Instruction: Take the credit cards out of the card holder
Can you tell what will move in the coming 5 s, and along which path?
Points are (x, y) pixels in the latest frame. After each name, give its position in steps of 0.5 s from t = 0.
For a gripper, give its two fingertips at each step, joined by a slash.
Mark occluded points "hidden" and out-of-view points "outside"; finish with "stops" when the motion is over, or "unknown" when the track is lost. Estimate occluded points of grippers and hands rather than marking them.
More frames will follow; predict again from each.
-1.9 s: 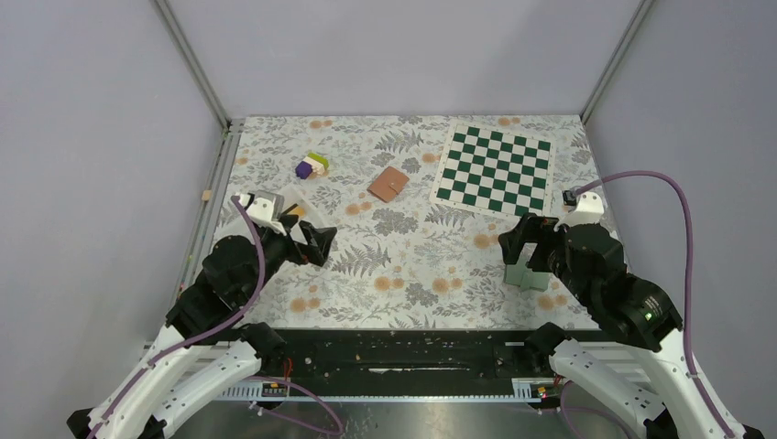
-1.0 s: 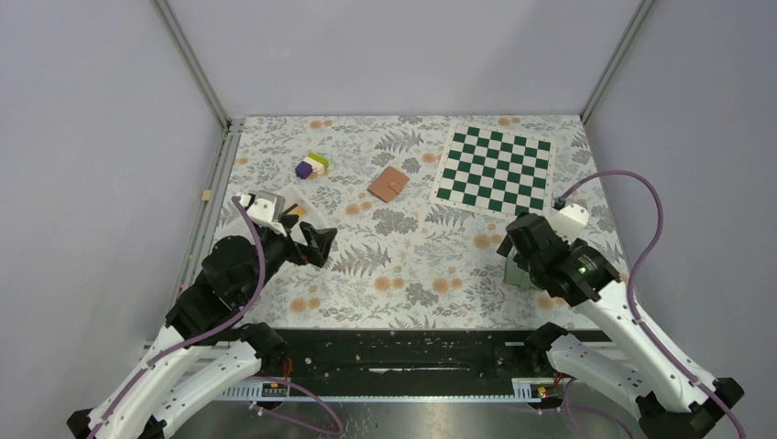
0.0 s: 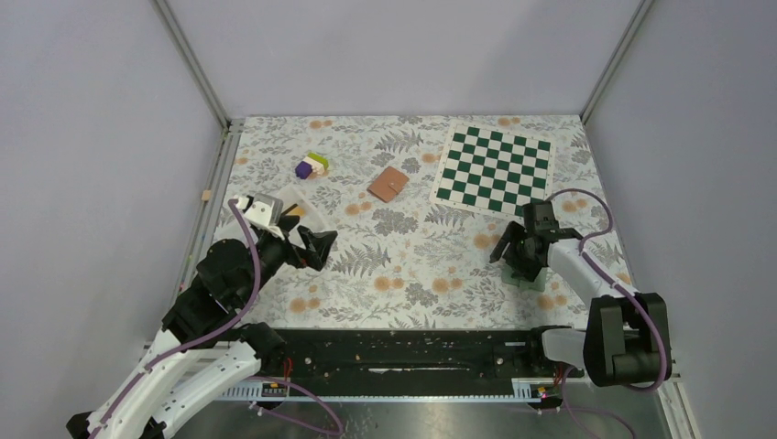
green card holder: (524, 272) (524, 272) (513, 265) (478, 258) (453, 265) (433, 270) (436, 271) (438, 272) (436, 270) (435, 268) (428, 260)
robot's left gripper: (301, 218)/(336, 231) (302, 218)/(336, 232) (303, 219)/(337, 233) (303, 219)/(337, 233) (327, 234)/(359, 243) (344, 251)/(371, 255) (340, 257)/(368, 261) (349, 265)/(374, 265) stops
robot's right gripper: (490, 260)/(512, 274) (511, 245)/(539, 264) (503, 254)/(527, 273) (449, 249)/(472, 257) (436, 271)/(451, 269) (430, 274)/(444, 272) (430, 268)/(441, 266) (441, 262)/(441, 262) (439, 260)/(469, 263) (430, 267)/(452, 282) (430, 244)/(454, 258)

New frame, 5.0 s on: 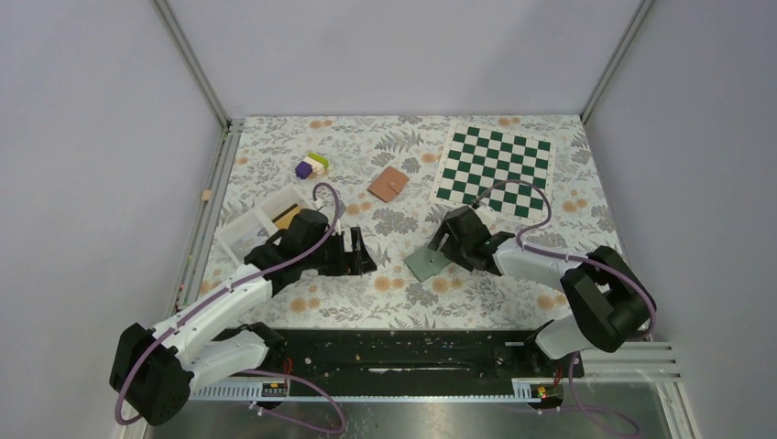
green card holder: (427, 260) (413, 261) (407, 260) (400, 260) (406, 253) (409, 252) (409, 252) (409, 252) (406, 251) (404, 247) (403, 236)
robot's left gripper: (351, 268)/(376, 267) (360, 267)/(383, 264) (371, 273)/(391, 269) (372, 261)/(393, 260) (385, 261)/(404, 260) (389, 270)/(405, 268) (390, 269)/(406, 267) (392, 268)/(407, 265) (393, 267)/(408, 265) (382, 257)/(398, 255) (394, 248)/(403, 250)
robot's right gripper: (430, 243)/(454, 257) (421, 243)/(439, 255) (423, 249)/(430, 257) (423, 254)/(423, 254) (415, 229)/(431, 235) (418, 246)/(432, 253) (418, 241)/(426, 245) (415, 236)/(423, 240) (415, 237)/(415, 237) (411, 230)/(411, 230) (413, 215)/(413, 215)

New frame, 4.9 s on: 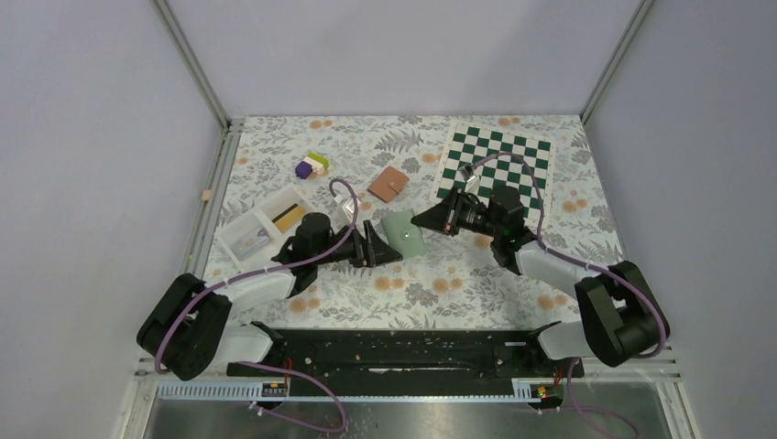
green card holder: (403, 235) (402, 238) (396, 242) (393, 252) (396, 253) (394, 254) (392, 254) (392, 255) (397, 258) stops
robot's left gripper: (390, 255)/(402, 256) (400, 246)/(400, 246) (393, 250)/(394, 250) (392, 261)/(392, 261) (395, 263)/(396, 263) (392, 261)/(393, 261) (389, 263)/(390, 262) (387, 263)/(388, 263) (393, 265)/(394, 265) stops
robot's right gripper: (412, 219)/(412, 219) (414, 220)/(414, 220) (434, 229)/(442, 230) (410, 253)/(424, 250) (395, 255)/(412, 252) (402, 251)/(402, 251) (415, 246)/(415, 246) (434, 245)/(434, 245) (418, 257)/(437, 245) (415, 262)/(426, 256) (421, 258)/(421, 258)

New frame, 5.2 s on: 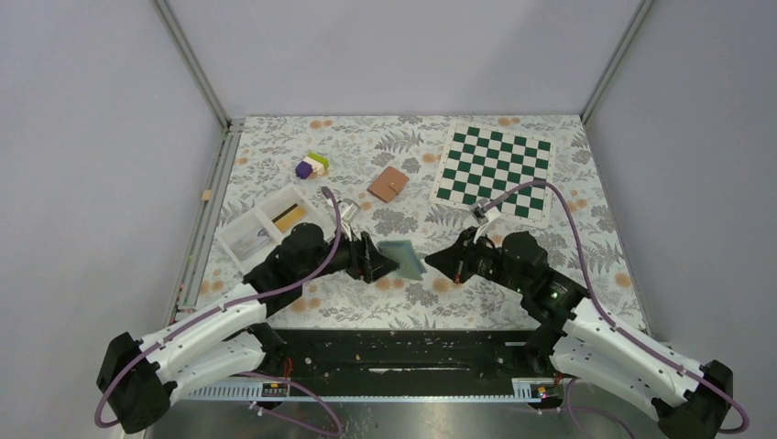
green card holder: (402, 260) (408, 269) (414, 279) (418, 306) (416, 332) (414, 342) (425, 332) (420, 328) (410, 289) (397, 257) (393, 252)
robot's left gripper: (385, 255)/(399, 263) (377, 245)/(400, 253) (383, 249)/(401, 259) (400, 253)/(401, 287) (436, 282)/(421, 316) (422, 311)/(410, 329) (417, 313)/(408, 328) (423, 312)/(422, 314) (414, 266)/(414, 266) (389, 235)/(389, 235) (380, 231)/(380, 231)
robot's right gripper: (427, 257)/(427, 257) (433, 260)/(433, 259) (430, 267)/(430, 267) (429, 303)/(429, 303) (432, 322)/(432, 321) (435, 320)/(435, 320) (435, 306)/(435, 306) (434, 303)/(434, 303) (442, 279)/(453, 258) (458, 286)/(464, 277) (425, 286)/(428, 280)

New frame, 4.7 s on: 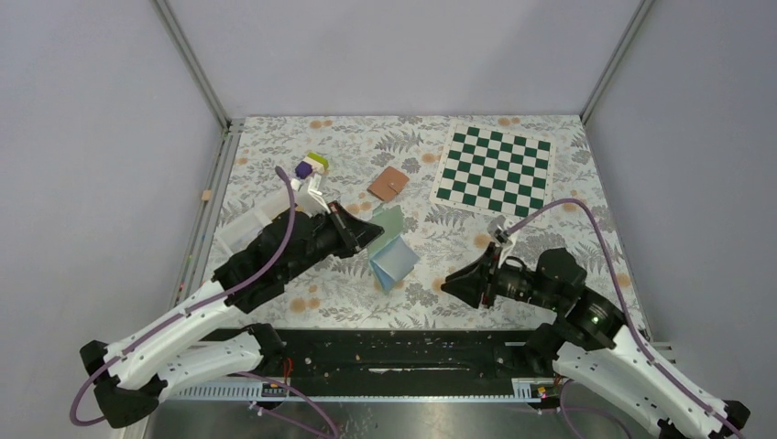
green card holder: (392, 249) (395, 255) (397, 260) (399, 260) (400, 258) (397, 247) (394, 238) (398, 238) (402, 239) (408, 239) (421, 240)
robot's left gripper: (381, 229)/(381, 229) (386, 236)/(386, 236) (381, 237)/(381, 237) (382, 236)/(382, 236) (392, 239)/(392, 239) (396, 238)/(396, 238) (377, 222)/(377, 222) (382, 217)/(382, 217) (379, 220)/(379, 220) (379, 218)/(379, 218) (366, 225)/(381, 227)
robot's right gripper: (441, 286)/(445, 279) (419, 278)/(423, 271) (426, 275)/(437, 249) (421, 287)/(433, 251) (418, 286)/(429, 250) (415, 273)/(419, 258) (415, 275)/(419, 251) (417, 259)/(414, 251) (431, 263)/(428, 256) (431, 259)/(431, 259) (434, 251)/(434, 251)

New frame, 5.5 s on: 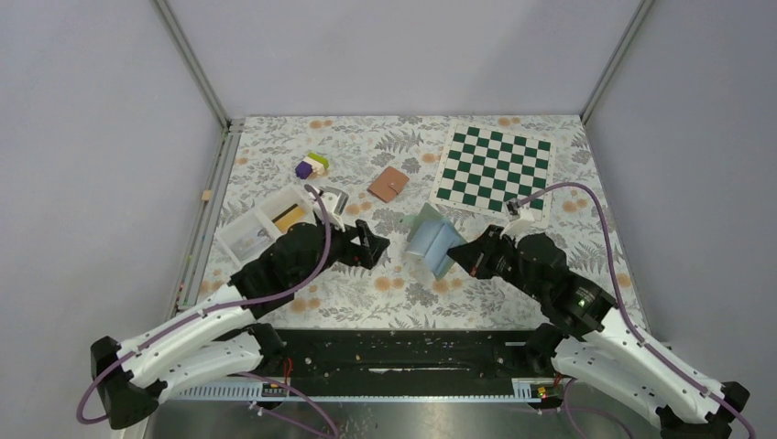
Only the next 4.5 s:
green card holder: (433, 241) (446, 255) (439, 264) (421, 280) (415, 297) (413, 304) stops
robot's left gripper: (361, 231)/(387, 240) (381, 236)/(406, 246) (404, 230)/(427, 249) (391, 239)/(408, 270) (390, 262)/(396, 295) (400, 297)/(400, 299) (392, 294)/(389, 306) (385, 295)/(383, 303) stops
robot's right gripper: (450, 251)/(450, 251) (466, 263)/(466, 263) (455, 263)/(455, 263) (445, 287)/(445, 287) (444, 307)/(444, 307) stops

